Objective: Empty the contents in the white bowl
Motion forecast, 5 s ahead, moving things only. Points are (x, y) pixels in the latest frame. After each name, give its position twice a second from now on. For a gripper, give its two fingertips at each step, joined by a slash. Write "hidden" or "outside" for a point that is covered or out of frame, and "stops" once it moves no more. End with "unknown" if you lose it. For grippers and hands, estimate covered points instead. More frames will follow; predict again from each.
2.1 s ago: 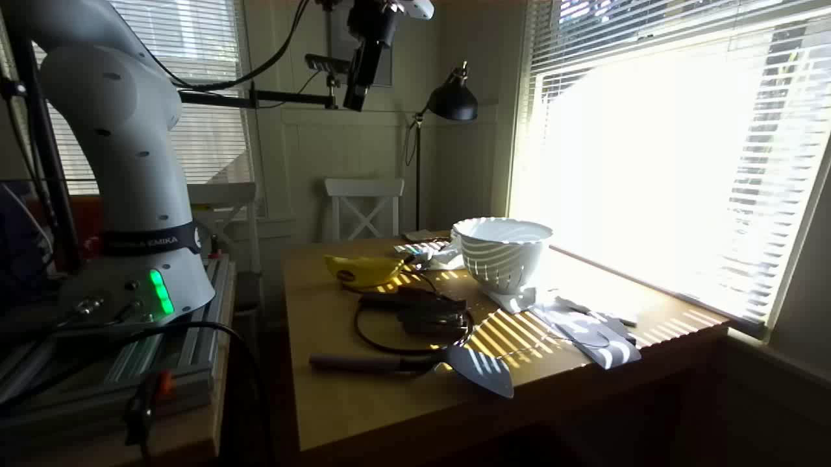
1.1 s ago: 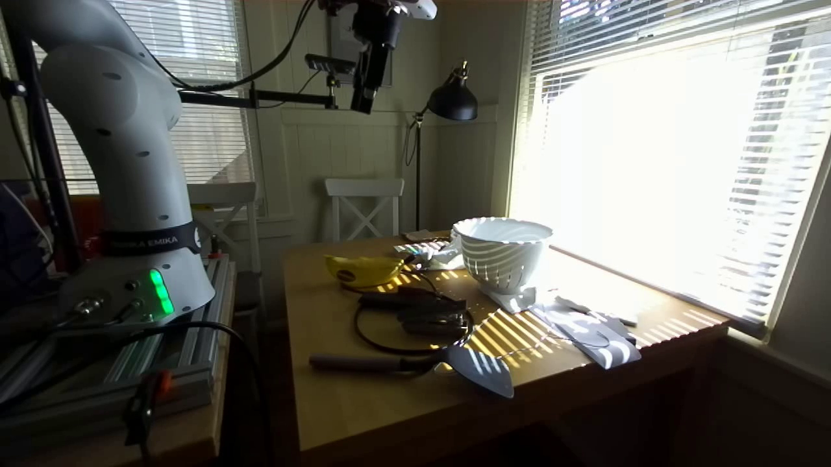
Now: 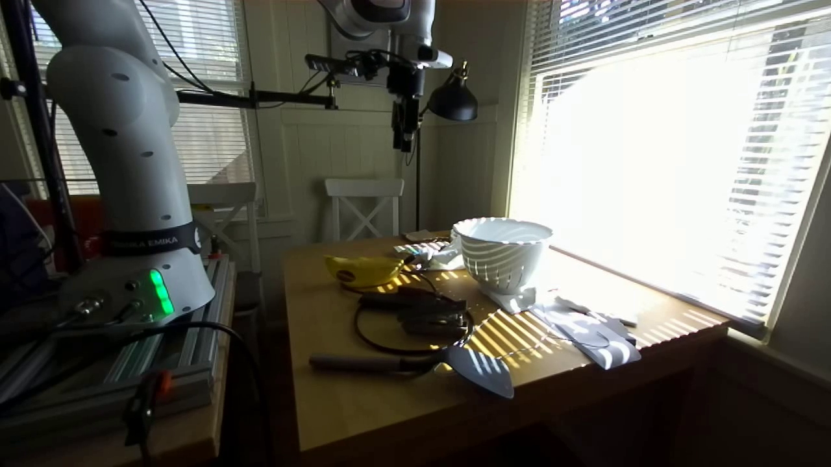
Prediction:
gripper: (407, 152)/(399, 149) (420, 166)/(421, 159) (455, 195)/(460, 183) (501, 219)/(500, 206) (512, 228)/(511, 214) (514, 229)/(513, 215) (513, 246)/(509, 230) (519, 252)/(515, 233) (515, 256)/(512, 240) (518, 255)/(517, 250) (522, 248)/(521, 246)

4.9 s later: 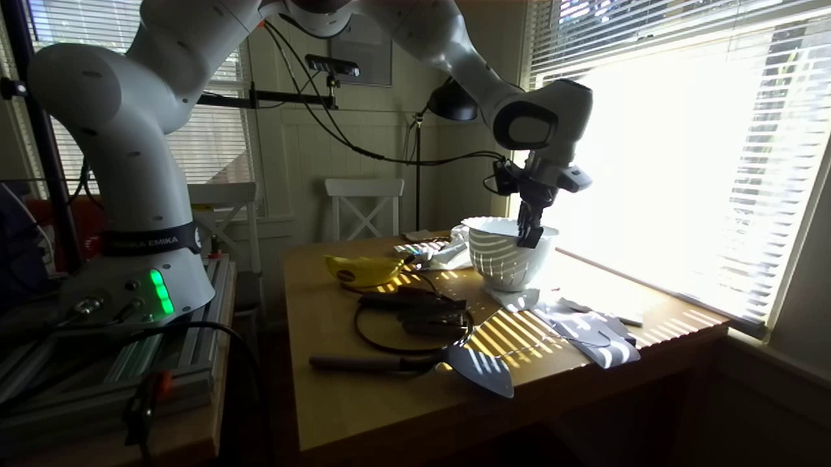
gripper: (520, 251)/(519, 248) (539, 207)/(537, 205) (541, 176)/(539, 173) (540, 191)/(530, 183) (544, 191)/(518, 184) (545, 175)/(515, 182) (573, 176)/(541, 189) (556, 175)/(528, 193) (553, 152)/(527, 171) (552, 161)/(528, 182) (517, 188)/(499, 206)

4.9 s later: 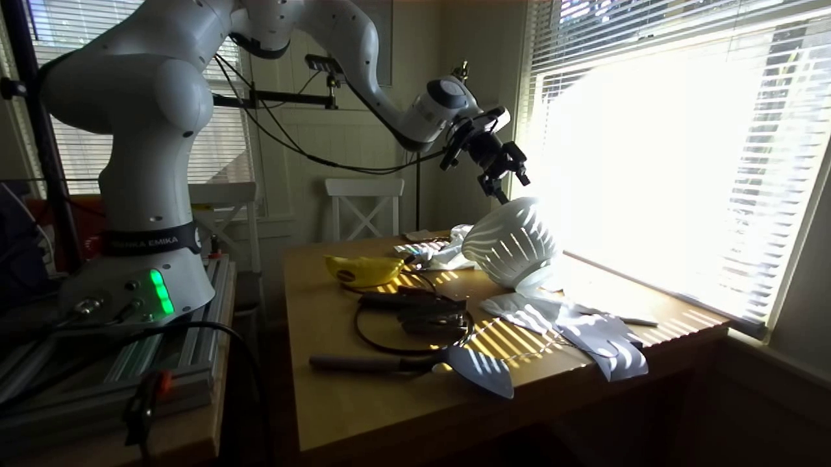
white colander bowl: (512, 244) (512, 244) (512, 244) (512, 244) (513, 244) (515, 244) (519, 236) (526, 212) (535, 175) (530, 175) (526, 183)
gripper: (526, 183)/(507, 202) (503, 202)/(489, 216) (510, 220)/(501, 228) (540, 204)/(530, 214) (541, 210)/(531, 222) (537, 218)/(533, 223) (536, 219)/(535, 221) (555, 185)/(553, 186) (562, 143)/(560, 146) (558, 133)/(555, 137) (551, 144)/(547, 148)

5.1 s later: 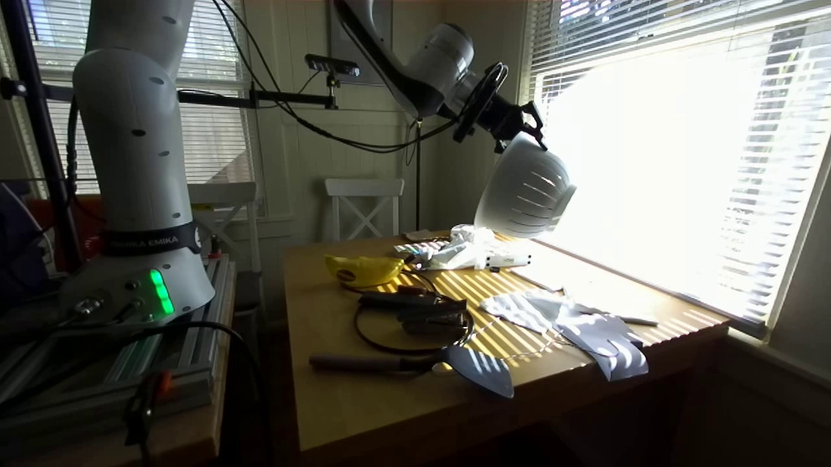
white colander bowl: (525, 187) (509, 205) (466, 231) (471, 228) (482, 220) (487, 213) (491, 206) (514, 213) (539, 216) (542, 235) (517, 259)
gripper: (547, 148)/(543, 152) (521, 161)/(518, 165) (474, 197)/(472, 201) (475, 180)/(474, 184) (475, 176)/(474, 180) (476, 168)/(476, 172) (475, 161)/(475, 165) (506, 169)/(505, 173) (562, 170)/(558, 174) (577, 213)/(572, 215) (539, 250)/(535, 250)

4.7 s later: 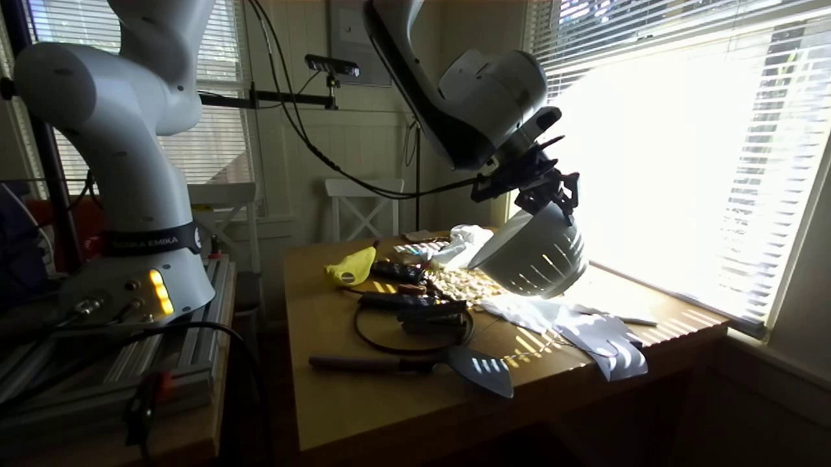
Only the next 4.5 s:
white colander bowl: (532, 252) (504, 266) (516, 235) (523, 228) (527, 228) (522, 243) (536, 244) stops
gripper: (570, 224)/(564, 225) (533, 256)/(529, 255) (535, 241)/(532, 240) (573, 195)/(571, 194) (541, 228)/(540, 227) (521, 245)/(521, 243) (535, 248)/(536, 246) (528, 254)/(529, 252) (531, 256)/(534, 249) (568, 211)/(571, 195)

